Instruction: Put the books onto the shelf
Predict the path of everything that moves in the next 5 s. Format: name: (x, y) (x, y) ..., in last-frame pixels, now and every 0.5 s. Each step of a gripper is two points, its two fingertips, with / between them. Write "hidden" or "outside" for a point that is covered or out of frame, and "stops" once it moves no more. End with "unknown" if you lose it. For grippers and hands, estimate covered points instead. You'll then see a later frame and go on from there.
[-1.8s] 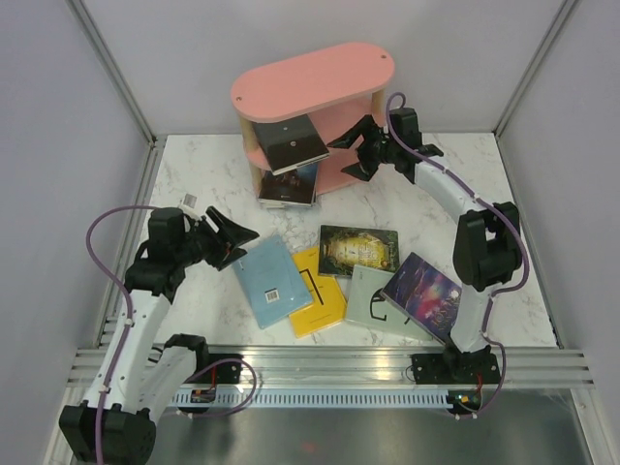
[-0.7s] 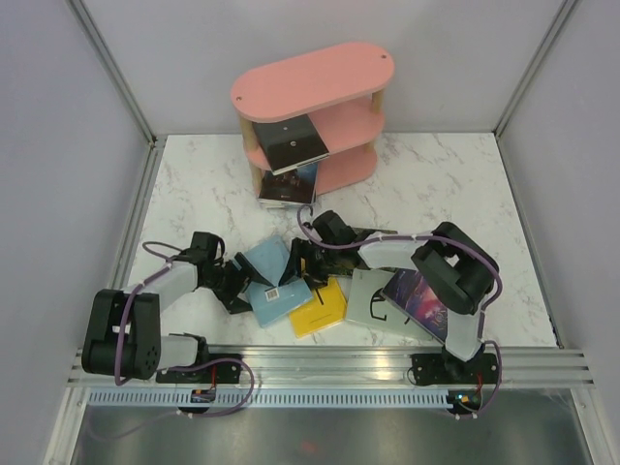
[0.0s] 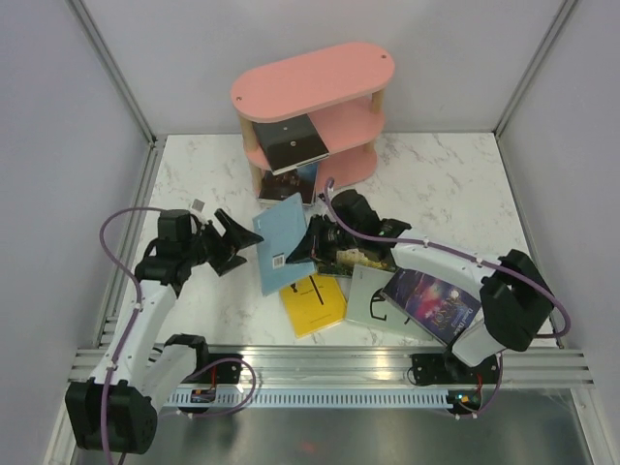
light blue book: (285, 244) (273, 215) (267, 207) (249, 201) (246, 194) (265, 185) (289, 160) (300, 140) (291, 130) (304, 135) (313, 135)
robot's left gripper: (246, 259)/(261, 239) (254, 221)/(261, 207) (255, 198)/(256, 196) (230, 191)/(230, 189) (218, 190)/(218, 188) (234, 217)/(238, 196) (237, 216)/(245, 196) (237, 218)/(247, 198) stops
robot's right gripper: (289, 262)/(291, 262) (276, 235)/(277, 236) (278, 225)/(285, 242) (286, 201)/(288, 222) (270, 204)/(270, 205) (323, 185)/(324, 186) (339, 166)/(339, 167) (322, 147)/(322, 148) (309, 132)/(312, 143) (350, 122)/(358, 145) (362, 131)/(369, 149)

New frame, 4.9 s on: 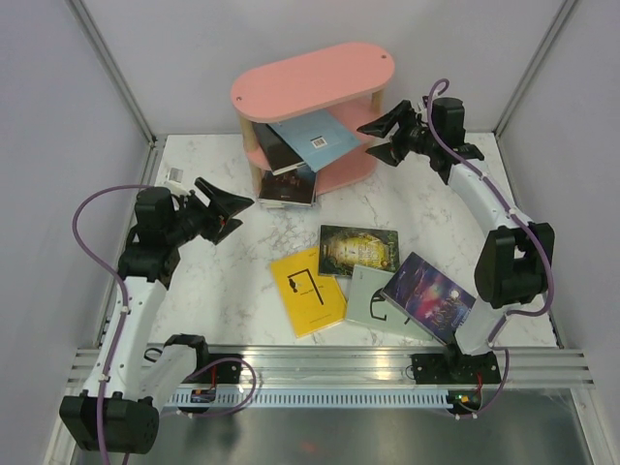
light blue book: (313, 135) (313, 135) (311, 134) (307, 132) (294, 127) stops
robot's left gripper: (241, 219)/(251, 200) (240, 225)/(249, 208) (239, 235)/(249, 217) (240, 236)/(250, 218) (242, 236)/(253, 218) (243, 236)/(255, 218) (246, 251)/(257, 233) (247, 257)/(259, 239) (247, 259)/(259, 241) (244, 258)/(254, 239) (243, 258)/(254, 239)
robot's right gripper: (361, 130)/(369, 149) (371, 136)/(376, 149) (354, 136)/(360, 149) (333, 132)/(336, 139) (316, 131)/(323, 145) (362, 139)/(371, 156) (368, 190)/(368, 190) (334, 171)/(334, 171) (323, 154)/(324, 156) (309, 159)/(309, 160) (314, 162)/(314, 163)

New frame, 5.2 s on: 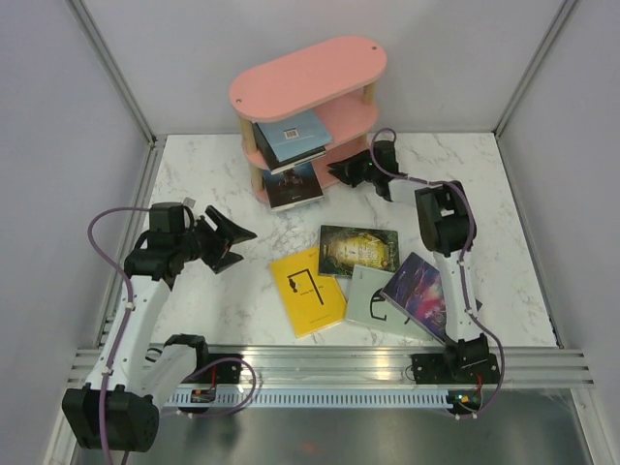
yellow book: (308, 292) (308, 292) (312, 289) (316, 284) (317, 279) (312, 274) (307, 280) (307, 280) (300, 276) (288, 276) (275, 263)
dark green and gold book: (358, 252) (358, 252) (357, 252) (337, 255) (328, 255) (331, 246) (359, 240) (359, 240) (351, 233) stops
pale green book: (391, 303) (391, 303) (391, 303) (389, 307) (390, 310) (391, 314) stops
robot's left gripper: (242, 255)/(254, 235) (250, 290)/(266, 268) (290, 298)/(308, 279) (302, 278)/(311, 266) (302, 268)/(310, 259) (288, 264)/(294, 258) (292, 264)/(292, 264) (272, 273)/(290, 261) (285, 289)/(296, 277) (290, 287)/(292, 285) (275, 271)/(277, 269)
robot's right gripper: (331, 166)/(333, 171) (383, 176)/(388, 187) (380, 240)/(388, 249) (359, 250)/(364, 256) (333, 274)/(337, 279) (335, 266)/(350, 279) (360, 258)/(380, 270) (334, 275)/(354, 286) (307, 274)/(320, 283) (304, 275)/(317, 285) (311, 263)/(330, 273)

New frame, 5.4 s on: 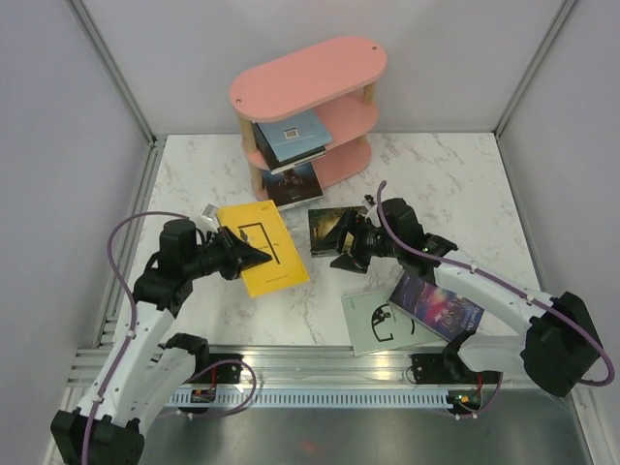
yellow book: (263, 248) (255, 236) (248, 224) (244, 212) (287, 137) (326, 71) (338, 63) (350, 63) (355, 66) (354, 66) (349, 58)
robot's left gripper: (268, 258)/(270, 256) (263, 242)/(263, 239) (261, 232)/(260, 229) (258, 229)/(254, 215) (238, 218)/(244, 200) (237, 209)/(250, 190) (236, 204)/(251, 185) (235, 200)/(250, 180) (238, 207)/(253, 186) (242, 214)/(256, 192) (242, 214)/(256, 192)
robot's right gripper: (313, 249)/(330, 263) (301, 236)/(312, 254) (280, 226)/(284, 238) (272, 213)/(273, 215) (319, 141)/(320, 143) (357, 76)/(358, 79) (365, 65)/(365, 68) (377, 53)/(374, 79) (386, 72)/(384, 101) (396, 79)/(395, 84) (392, 73)/(391, 76)

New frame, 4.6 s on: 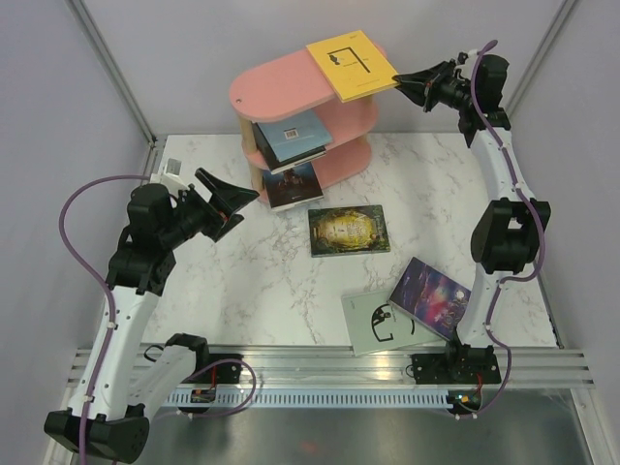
yellow book: (354, 66) (348, 55) stops
dark green and gold book: (349, 231) (349, 231) (349, 231) (349, 231) (342, 232) (308, 243) (290, 250) (289, 250) (284, 255) (285, 258) (290, 260)
robot's left gripper: (242, 214)/(256, 192) (243, 214)/(256, 192) (243, 217)/(256, 196) (244, 229)/(258, 208) (245, 241)/(259, 220) (245, 245)/(259, 223) (248, 270)/(266, 247) (251, 294)/(270, 271) (271, 290)/(284, 266) (273, 292)/(284, 268) (260, 305)/(274, 281)
robot's right gripper: (395, 80)/(395, 82) (389, 70)/(389, 73) (407, 63)/(400, 87) (416, 142)/(416, 155) (389, 221)/(390, 224) (328, 270)/(329, 270) (329, 248)/(344, 256) (318, 225)/(333, 238) (290, 266)/(303, 275) (295, 274)/(300, 278) (296, 272)/(298, 273)

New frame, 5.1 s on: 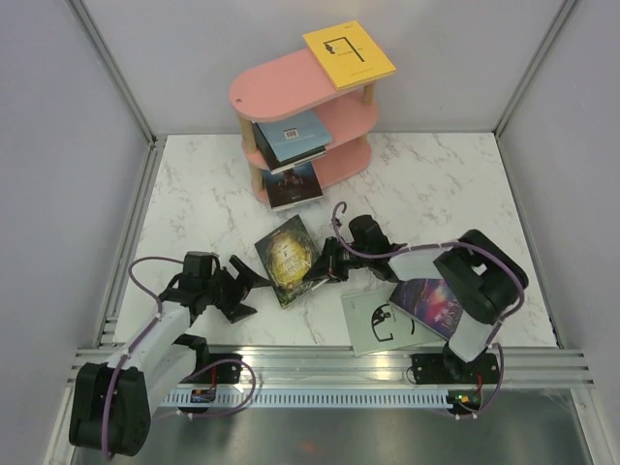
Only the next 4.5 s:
dark green and gold book: (292, 261) (318, 277) (322, 253) (303, 219) (281, 193) (268, 202) (260, 202) (256, 194) (250, 186) (244, 177)
robot's left gripper: (256, 308)/(271, 283) (247, 306)/(263, 281) (241, 278)/(256, 254) (242, 236)/(254, 218) (252, 218)/(252, 204) (253, 189)/(252, 183) (249, 181)/(249, 179) (235, 171)/(235, 169) (215, 167)/(214, 164) (220, 165)/(220, 157)
robot's right gripper: (305, 279)/(307, 280) (334, 300)/(336, 301) (342, 282)/(344, 283) (317, 231)/(319, 232) (301, 223)/(302, 225) (288, 236)/(288, 238) (282, 219)/(289, 229) (294, 188)/(294, 204) (269, 180)/(269, 183) (274, 173)/(274, 175)

